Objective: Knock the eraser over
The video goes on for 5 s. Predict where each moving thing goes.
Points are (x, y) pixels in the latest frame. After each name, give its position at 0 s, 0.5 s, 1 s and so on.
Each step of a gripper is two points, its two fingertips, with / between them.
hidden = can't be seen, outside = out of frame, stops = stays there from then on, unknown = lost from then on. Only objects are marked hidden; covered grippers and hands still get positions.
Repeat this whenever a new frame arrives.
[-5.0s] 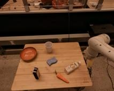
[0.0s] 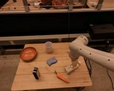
robot's right gripper: (73, 65)/(67, 53) (70, 66)/(64, 54) (67, 66)/(60, 54) (64, 67)/(57, 55) (63, 66)/(55, 56) (61, 67)/(53, 56) (59, 67)/(50, 57) (57, 68)/(49, 58) (56, 69)/(47, 59) (55, 69)/(46, 60) (54, 70)/(45, 61)

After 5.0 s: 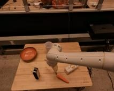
robot's right gripper: (54, 70)/(45, 61) (53, 71)/(44, 62) (52, 71)/(44, 64) (51, 71)/(44, 65) (47, 68)/(45, 67) (43, 68)/(41, 66) (41, 67)/(40, 66) (40, 67)/(38, 66) (38, 68)/(36, 67) (37, 68)/(36, 66) (37, 67)/(36, 66)

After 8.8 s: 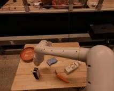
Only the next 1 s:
black and white eraser: (36, 73) (36, 73) (36, 78)
robot's right gripper: (36, 65)/(34, 64) (36, 65)/(34, 65) (35, 74)/(33, 73)

